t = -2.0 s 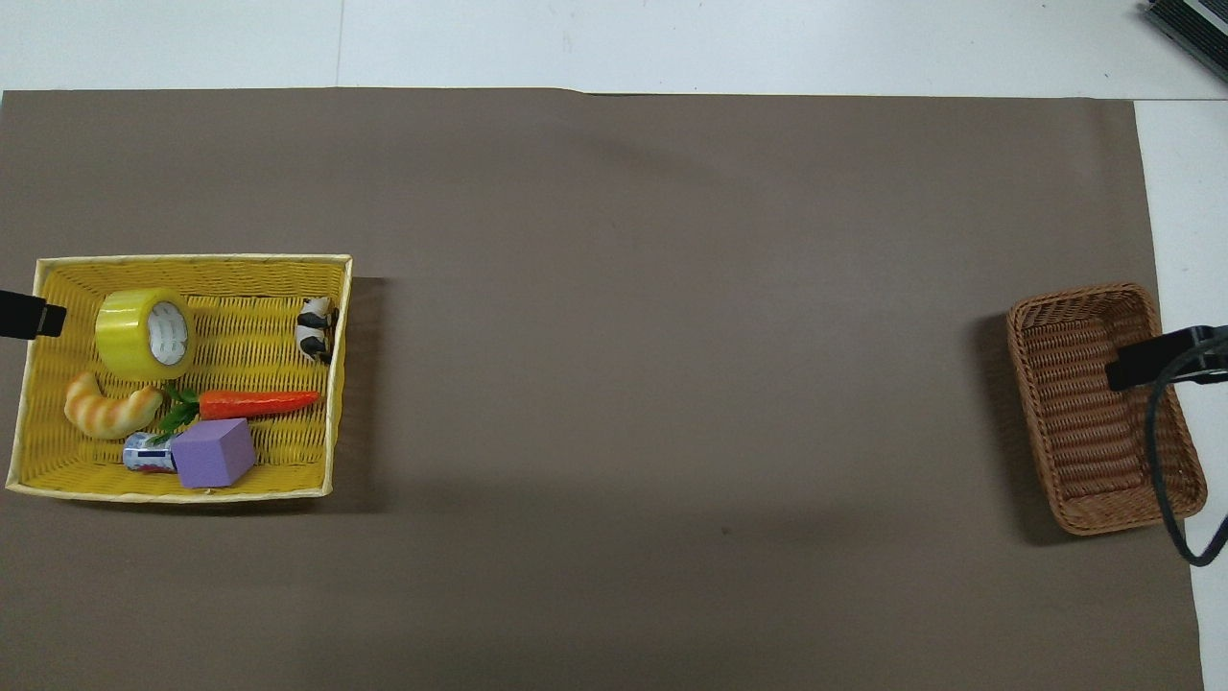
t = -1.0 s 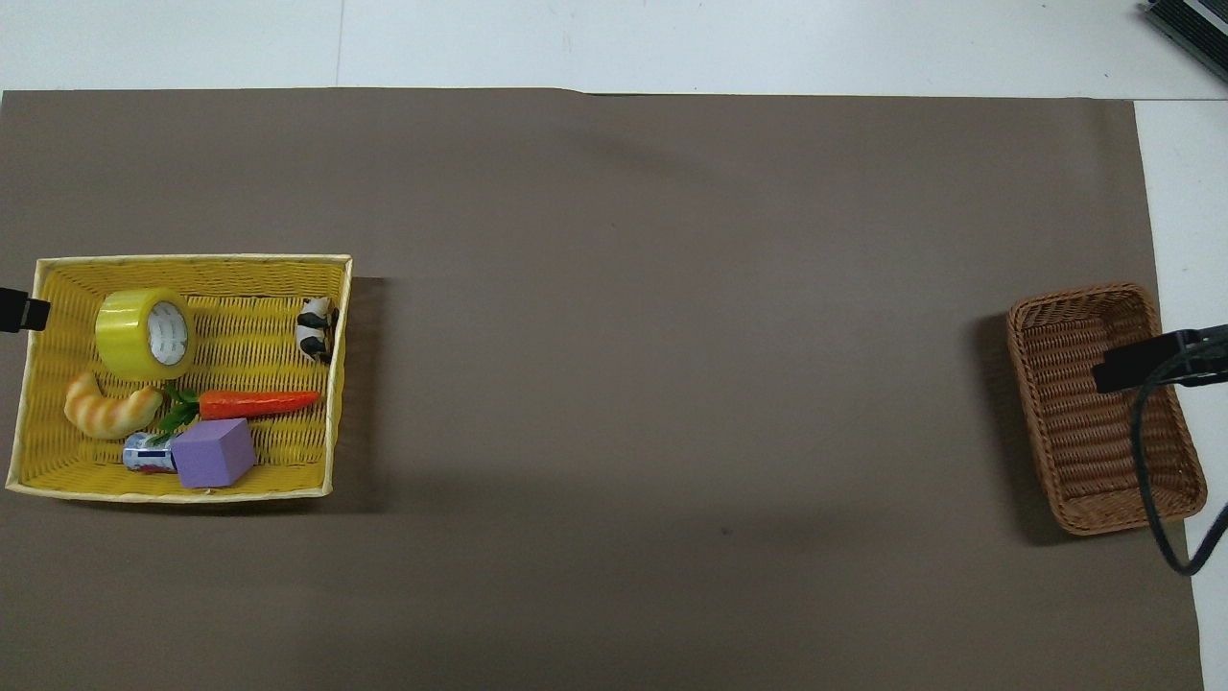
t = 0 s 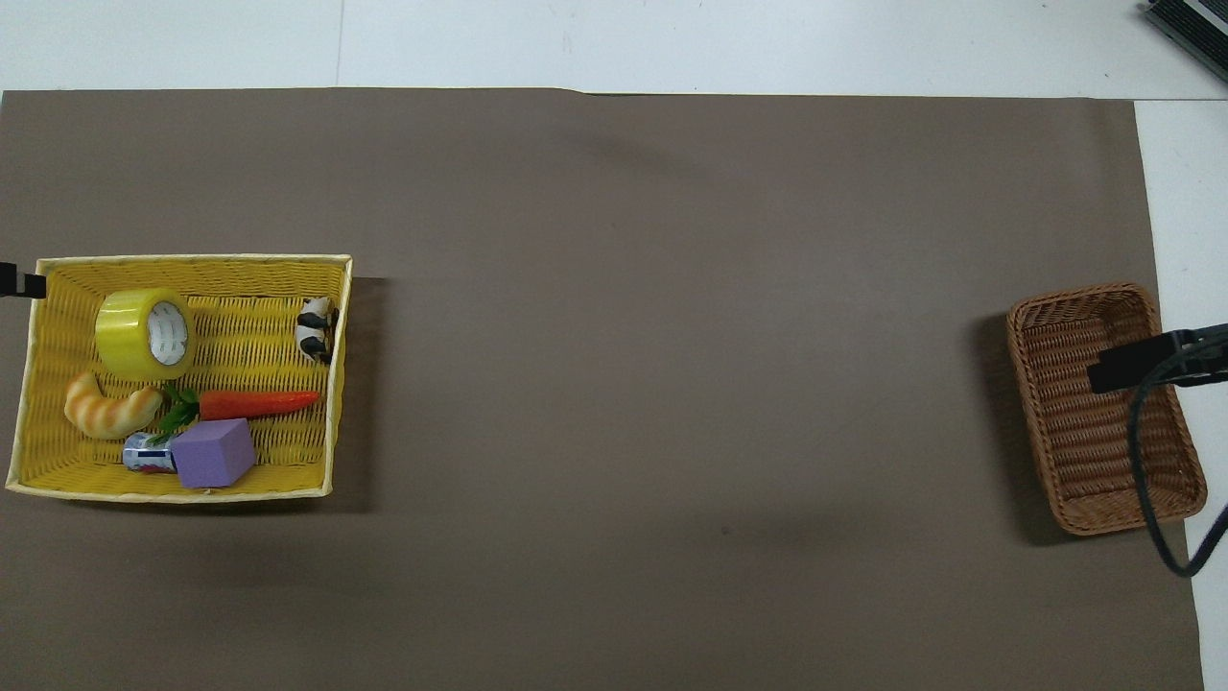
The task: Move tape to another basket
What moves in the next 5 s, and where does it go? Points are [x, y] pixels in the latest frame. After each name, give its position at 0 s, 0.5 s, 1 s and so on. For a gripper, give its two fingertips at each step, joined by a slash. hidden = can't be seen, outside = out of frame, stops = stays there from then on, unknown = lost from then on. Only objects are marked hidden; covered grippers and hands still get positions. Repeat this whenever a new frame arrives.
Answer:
yellow tape roll: [144, 332] [144, 332] [144, 332] [144, 332] [143, 333] [139, 335] [131, 324] [192, 308] [350, 270] [472, 250] [617, 282]
robot's left gripper: [37, 286]/outside [91, 303]/[33, 311] [80, 313]/[43, 320] [95, 312]/[50, 321] [139, 306]/[85, 314] [145, 316]/[109, 319] [136, 310]/[100, 309] [183, 290]/[148, 291] [353, 244]/[330, 260] [450, 219]/[438, 245] [594, 250]/[580, 279]
robot's right gripper: [1221, 371]/[1108, 382] [1221, 371]/[1108, 382] [1222, 371]/[1108, 382] [1222, 371]/[1109, 382] [1223, 371]/[1109, 382] [1222, 371]/[1109, 382] [1222, 372]/[1108, 383] [1189, 385]/[1081, 395] [1034, 381]/[956, 385] [919, 374]/[870, 374] [826, 353]/[777, 350]

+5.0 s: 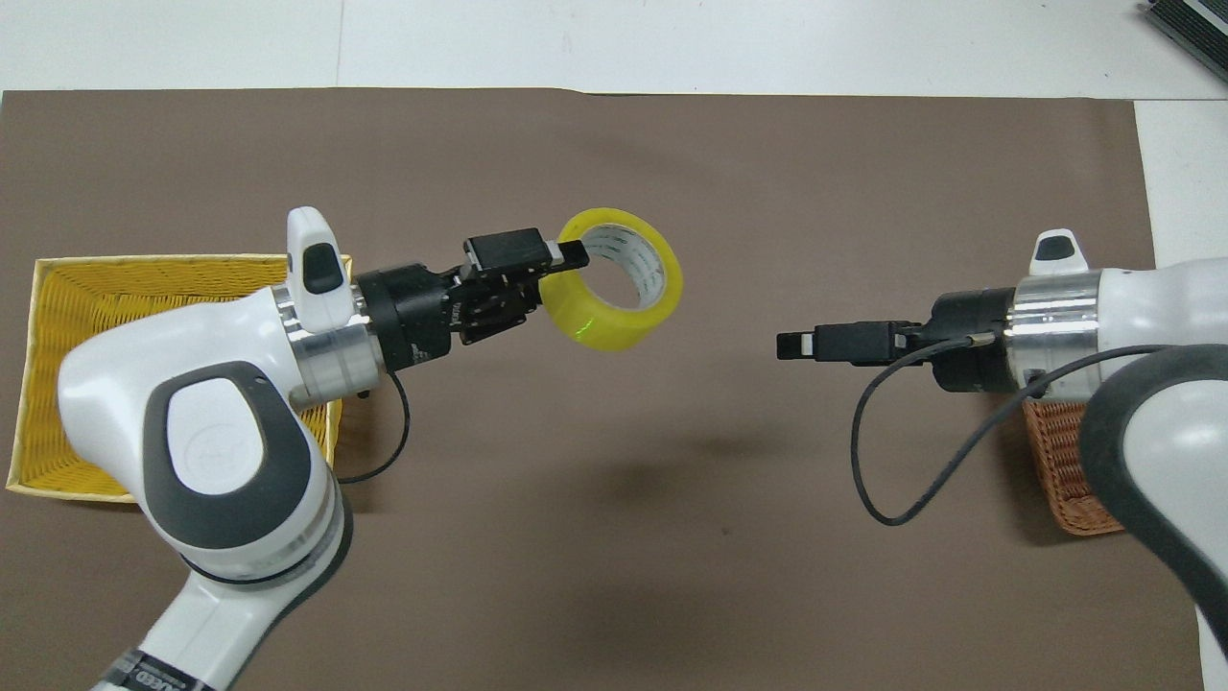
yellow tape roll: [610, 278] [684, 316] [709, 334] [719, 340] [716, 335] [724, 315] [782, 329] [883, 343] [1002, 358] [1090, 391] [1101, 408]
robot's left gripper: [579, 246]/[566, 274] [663, 286]/[644, 313] [696, 310]/[673, 334] [698, 310]/[675, 334] [694, 305]/[672, 332] [697, 299]/[659, 343] [627, 260]/[588, 301] [555, 235]/[511, 268] [475, 274]/[416, 285] [361, 288]/[283, 274] [216, 289]/[118, 272]
robot's right gripper: [835, 354]/[788, 351] [798, 342]/[746, 330] [775, 332]/[723, 310] [736, 337]/[710, 328] [731, 343]/[709, 335] [732, 343]/[718, 337] [799, 355]/[784, 351] [908, 367]/[891, 363] [1039, 382]/[1021, 378] [1133, 407]/[1114, 406] [1152, 413]/[1126, 415]

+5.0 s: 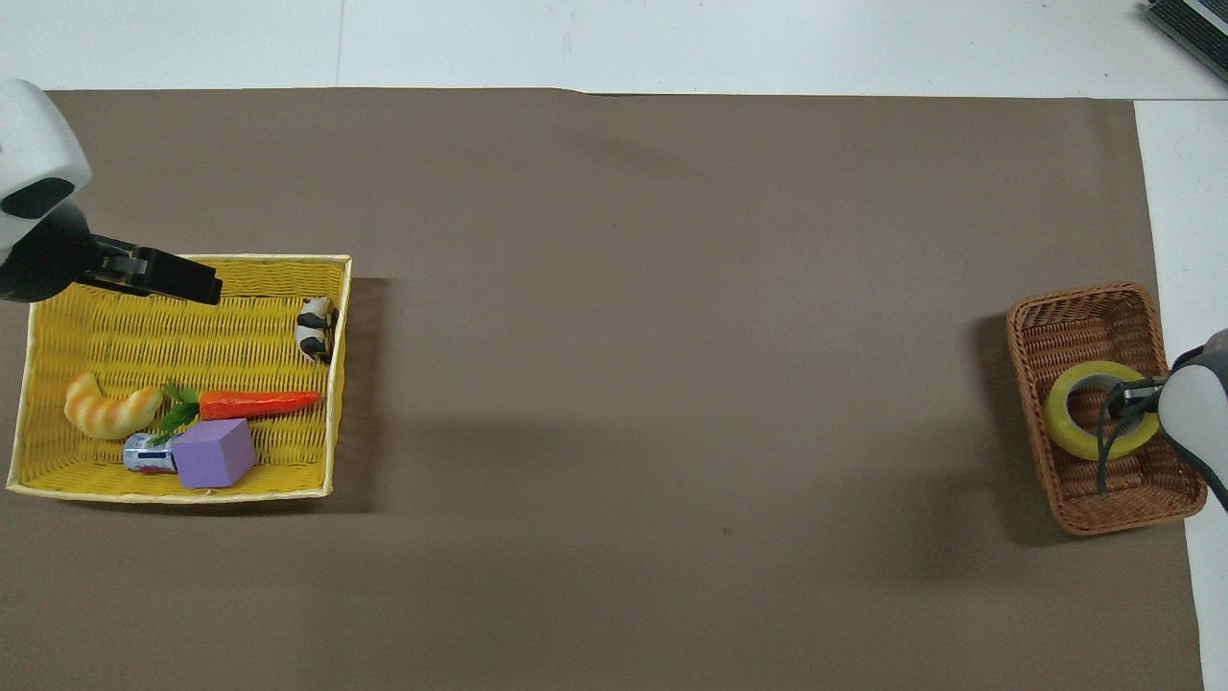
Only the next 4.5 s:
robot's left gripper: [210, 290]/[111, 273] [158, 321]/[47, 299] [161, 336]/[51, 315] [153, 324]/[42, 304] stops
robot's right gripper: [1154, 413]/[1124, 415] [1209, 398]/[1131, 408] [1225, 320]/[1132, 330] [1172, 285]/[1069, 285] [1168, 285]/[1067, 282] [1187, 295]/[1082, 293] [1220, 342]/[1109, 347] [1220, 361]/[1110, 365] outside/[1123, 377] outside/[1127, 378]

